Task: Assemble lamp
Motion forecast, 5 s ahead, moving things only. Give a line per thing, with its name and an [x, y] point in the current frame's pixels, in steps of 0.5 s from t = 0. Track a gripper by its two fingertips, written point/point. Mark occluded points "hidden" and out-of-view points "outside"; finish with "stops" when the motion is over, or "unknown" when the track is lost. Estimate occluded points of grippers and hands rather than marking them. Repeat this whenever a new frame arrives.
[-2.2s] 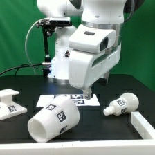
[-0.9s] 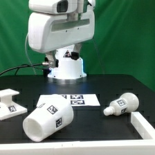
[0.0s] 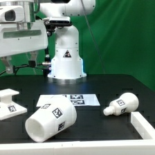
white lamp base: [8, 105] [8, 105] [8, 105] [8, 105] [6, 105] [6, 105] [6, 104] [6, 104] [21, 92] [38, 78] [53, 74]
white lamp shade: [51, 118] [47, 118] [44, 117] [47, 117] [49, 118] [48, 118] [47, 117] [47, 117] [47, 117] [48, 118] [47, 117]
gripper: [13, 72]/[30, 67] outside/[13, 79] outside/[6, 83] outside/[13, 88] outside/[12, 90] outside/[13, 90] outside/[17, 90] outside/[14, 92] [2, 91]/[19, 87] [33, 63]/[52, 60] [56, 56]/[78, 54]

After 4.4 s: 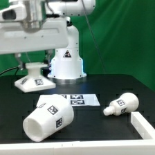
white lamp base: [35, 79] [50, 75] [66, 71] [89, 80] [102, 90] [110, 106] [121, 125] [124, 129] [125, 129] [126, 130] [127, 131]
white lamp shade: [48, 118] [47, 117] [46, 117] [47, 117] [48, 118] [46, 117] [43, 116] [45, 117] [47, 117] [45, 117] [44, 117]
gripper: [27, 67]/[46, 64] [55, 55]/[77, 53] [56, 57]/[78, 55] [83, 71]/[105, 68] [89, 75]/[111, 72] [100, 97]/[123, 95] [110, 114]/[132, 111] [112, 117]/[135, 114] [113, 119]/[137, 116] [114, 120]/[138, 117] [115, 122]/[139, 119]

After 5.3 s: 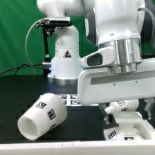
gripper: [112, 122]/[141, 119] [114, 97]/[145, 94] [123, 91]/[148, 87] [123, 84]/[135, 82] [124, 85]/[128, 83] [132, 89]/[126, 86] [129, 97]/[117, 91] [130, 99]/[118, 93] [127, 108]/[117, 101] [122, 112]/[113, 104] [119, 110]/[115, 106]

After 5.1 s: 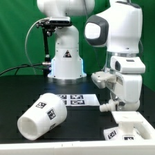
white lamp bulb: [122, 104] [122, 104] [112, 101] [113, 101] [106, 104] stops
gripper: [119, 110]/[115, 106] [118, 109]/[115, 106] [105, 105]/[109, 101] [104, 104]/[112, 102] [99, 104]/[110, 104] [93, 105]/[115, 104] [91, 102]/[114, 101] [91, 102]/[114, 101] [90, 100]/[112, 99] [92, 96]/[115, 95] [94, 94]/[118, 93]

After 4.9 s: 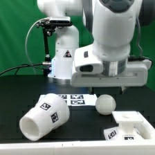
white lamp bulb: [106, 105] [106, 105] [105, 105] [105, 105] [104, 105] [109, 90] [115, 81] [126, 75] [131, 73] [134, 74] [136, 73]
gripper: [94, 94]/[118, 93] [92, 94]/[116, 94] [93, 101]/[118, 102] [92, 105]/[116, 106] [94, 105]/[113, 106] [97, 95]/[118, 95] [105, 81]/[128, 80] [111, 69]/[136, 67] [116, 72]/[142, 69] [120, 63]/[147, 62] [125, 62]/[150, 62]

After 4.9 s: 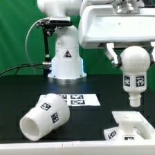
white lamp bulb: [135, 73] [137, 73] [133, 77] [132, 84] [131, 90] [128, 94] [127, 94] [127, 94] [126, 94] [126, 95] [125, 95]
gripper: [121, 65]/[147, 64] [126, 64]/[147, 66] [122, 69]/[143, 71] [117, 76]/[138, 77] [119, 81]/[141, 82] [118, 86]/[139, 86] [115, 86]/[140, 87] [109, 82]/[138, 81] [111, 87]/[140, 84] [112, 88]/[137, 86] [112, 88]/[140, 87]

